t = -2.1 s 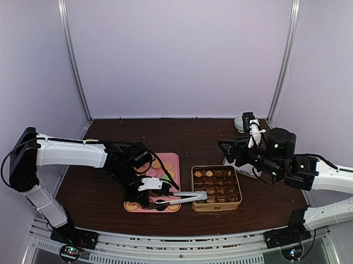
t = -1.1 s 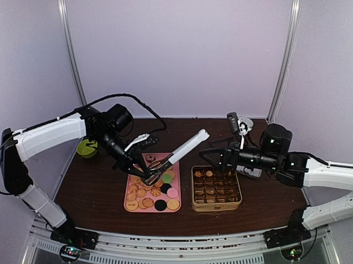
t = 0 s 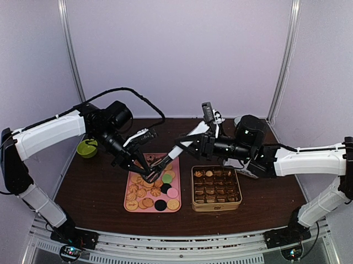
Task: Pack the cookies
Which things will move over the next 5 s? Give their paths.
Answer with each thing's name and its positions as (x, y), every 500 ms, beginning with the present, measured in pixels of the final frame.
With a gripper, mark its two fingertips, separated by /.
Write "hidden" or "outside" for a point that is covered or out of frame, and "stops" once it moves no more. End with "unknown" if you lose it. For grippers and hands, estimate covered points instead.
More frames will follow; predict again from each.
white-handled metal tongs: (175, 153) (175, 150) (174, 148) (171, 148) (166, 153) (158, 158) (152, 161) (151, 164) (150, 166) (149, 164) (158, 154)
round tan biscuit: (148, 183) (148, 183) (148, 183) (148, 183) (148, 183) (148, 183) (148, 183) (148, 183) (148, 183) (147, 181) (154, 173)
robot's left gripper: (149, 173)/(149, 174) (149, 170)/(149, 170) (148, 168)/(148, 169) (147, 168)/(146, 169) (139, 158)/(138, 166) (111, 148)/(115, 158) (100, 148)/(107, 156) (99, 149)/(106, 156) stops
robot's right gripper: (175, 142)/(178, 138) (175, 145)/(180, 140) (169, 140)/(175, 136) (171, 142)/(177, 138) (166, 149)/(174, 143) (155, 156)/(164, 148) (146, 160)/(155, 152) (147, 164)/(156, 155) (146, 168)/(153, 160) (146, 167)/(153, 160) (146, 158)/(154, 151)

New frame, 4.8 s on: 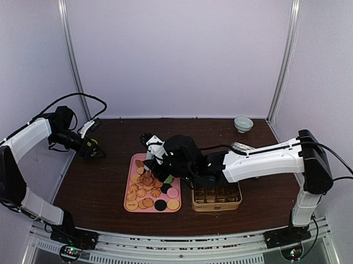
white-handled metal tongs: (148, 162) (172, 148) (217, 151) (220, 152) (223, 152) (225, 152) (226, 151) (226, 150) (224, 150) (222, 148) (217, 141)
round tan biscuit: (146, 180) (167, 166) (210, 167) (214, 168) (217, 169) stops
robot's right gripper: (145, 162)/(152, 155) (168, 144)/(176, 138) (214, 148)/(223, 143) (224, 150)/(232, 145) (223, 152)/(231, 147) (222, 152)/(232, 146) (223, 148)/(231, 143) (223, 149)/(230, 144) (217, 142)/(224, 139) (223, 150)/(228, 147) (219, 145)/(224, 142)

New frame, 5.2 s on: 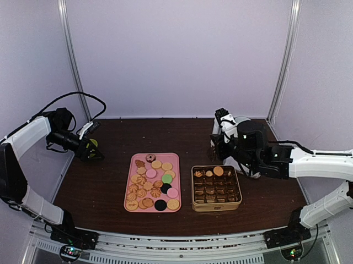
white-handled metal tongs: (215, 137) (216, 143) (221, 148) (223, 150) (199, 152) (160, 156) (151, 162) (159, 159) (175, 148) (197, 139) (230, 147)
small orange swirl cookie: (158, 184) (158, 184) (158, 184) (158, 184) (158, 184) (158, 184) (158, 184) (162, 180) (173, 168) (190, 160) (222, 167)
robot's right gripper: (212, 136)/(218, 133) (208, 142)/(214, 139) (216, 146)/(222, 144) (221, 148)/(227, 145) (199, 142)/(206, 138) (153, 157)/(162, 151) (148, 162)/(157, 155) (150, 161)/(156, 157) (156, 152)/(162, 148) (196, 133)/(203, 129) (230, 146)/(236, 143)

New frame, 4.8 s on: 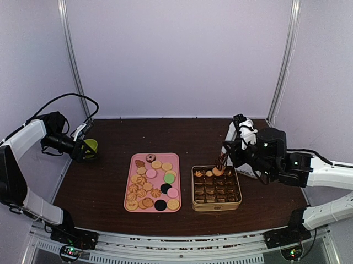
white-handled metal tongs: (228, 146) (233, 148) (230, 150) (222, 151) (220, 152) (226, 148) (222, 150) (227, 152) (232, 147) (226, 145) (215, 144)
small orange swirl cookie: (221, 164) (222, 171) (223, 173) (223, 173) (223, 173) (223, 173) (223, 173) (227, 173) stops
robot's right gripper: (224, 143)/(230, 140) (233, 146)/(238, 144) (234, 145)/(239, 143) (219, 147)/(224, 144) (217, 149)/(221, 147) (224, 144)/(229, 142) (217, 148)/(222, 146) (225, 148)/(229, 147) (229, 144)/(234, 143) (225, 137)/(230, 136) (211, 141)/(216, 140)

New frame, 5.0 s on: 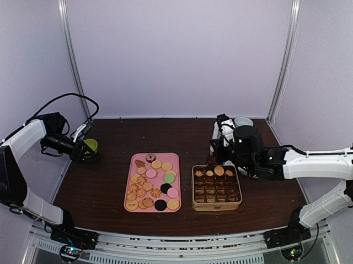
white-handled metal tongs: (215, 144) (222, 146) (228, 147) (218, 149) (209, 148) (192, 137) (152, 151) (148, 160) (146, 162) (146, 161) (150, 162)
robot's left gripper: (95, 154)/(99, 160) (95, 154)/(99, 160) (95, 154)/(99, 160) (94, 153)/(99, 160) (94, 153)/(99, 160) (92, 153)/(97, 159) (87, 158)/(94, 163) stops
robot's right gripper: (211, 141)/(216, 140) (219, 143)/(224, 141) (226, 143)/(231, 142) (214, 147)/(221, 145) (213, 147)/(220, 144) (185, 134)/(192, 132) (145, 152)/(153, 148) (143, 161)/(150, 157) (143, 159)/(151, 154) (142, 160)/(149, 156) (149, 158)/(152, 156)

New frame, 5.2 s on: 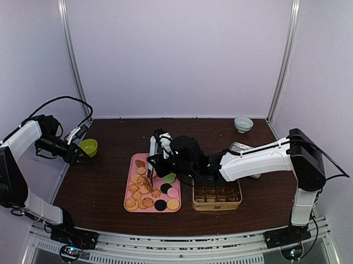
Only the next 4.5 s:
white-handled metal tongs: (152, 162) (149, 164) (143, 166) (140, 166) (143, 161) (151, 154) (188, 145) (202, 151) (198, 155) (195, 158)
tan flower-shaped cookie: (144, 190) (144, 190) (144, 190) (143, 190) (144, 187) (149, 182) (185, 171) (202, 176) (200, 178) (199, 180)
robot's right gripper: (150, 158)/(152, 157) (149, 159)/(152, 157) (137, 163)/(144, 157) (137, 165)/(144, 161) (140, 160)/(144, 157) (147, 149)/(152, 146) (194, 139)/(199, 136) (198, 148)/(203, 144) (194, 152)/(199, 148) (190, 153)/(196, 147)

